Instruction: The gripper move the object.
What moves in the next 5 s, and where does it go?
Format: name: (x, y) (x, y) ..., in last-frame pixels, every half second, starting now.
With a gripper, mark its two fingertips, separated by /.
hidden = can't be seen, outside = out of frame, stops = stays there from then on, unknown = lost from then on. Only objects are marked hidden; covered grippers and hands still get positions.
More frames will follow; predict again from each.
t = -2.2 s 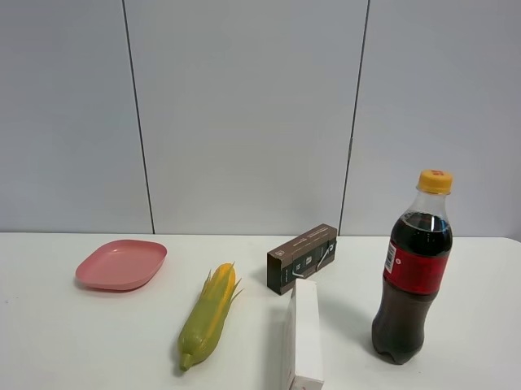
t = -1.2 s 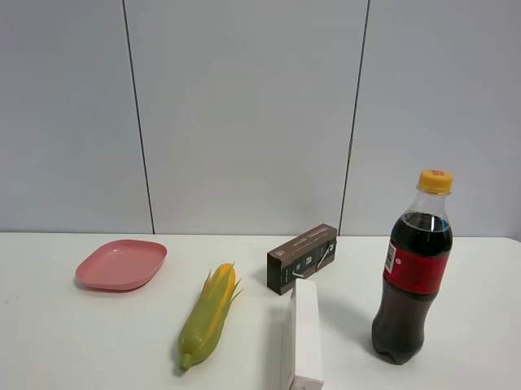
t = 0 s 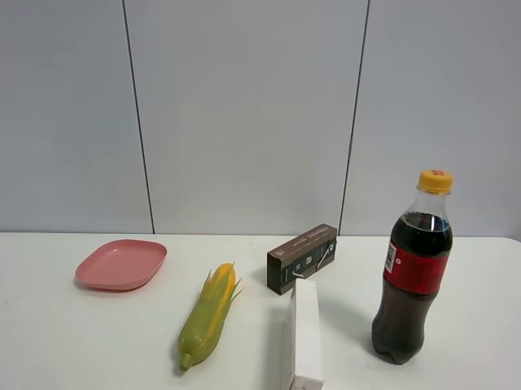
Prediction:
black robot gripper: outside outside outside (154, 230)/(245, 220) (198, 225)/(287, 224) (252, 218)/(339, 228) (248, 228)/(338, 238) (260, 285)/(352, 289) (259, 309)/(351, 317) (259, 329)/(350, 339) (261, 341)/(349, 355)

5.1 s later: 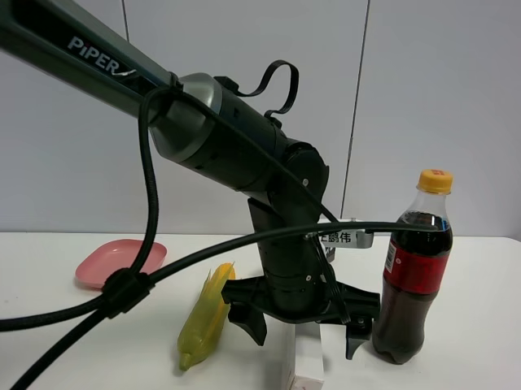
long white box with red lettering: (304, 343) (304, 343) (287, 342) (221, 295) (155, 248) (90, 251) (82, 287) (74, 315) (70, 332) (76, 340) (84, 339)
black robot gripper: (261, 344)/(349, 358) (272, 353)/(328, 363) (273, 353)/(304, 365) (209, 301)/(240, 311) (144, 249)/(176, 257) (81, 248)/(112, 254) (74, 281)/(104, 285) (66, 307)/(97, 311) (61, 323)/(93, 326) (67, 330)/(99, 333) (75, 331)/(109, 333)

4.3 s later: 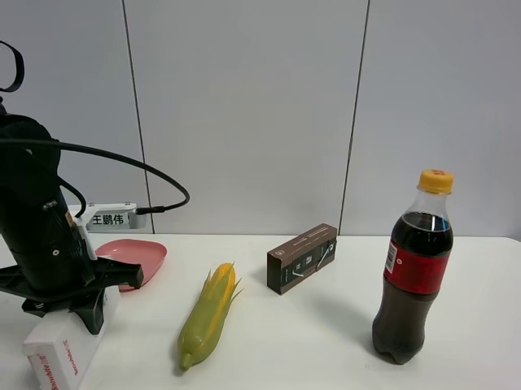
long white box with red lettering: (72, 340) (80, 340) (89, 336) (92, 332) stops
black robot gripper: (64, 330)/(95, 333) (72, 331)/(105, 333) (72, 333)/(114, 333) (47, 293)/(95, 287) (21, 232)/(61, 219) (0, 183)/(34, 166) outside outside outside outside outside

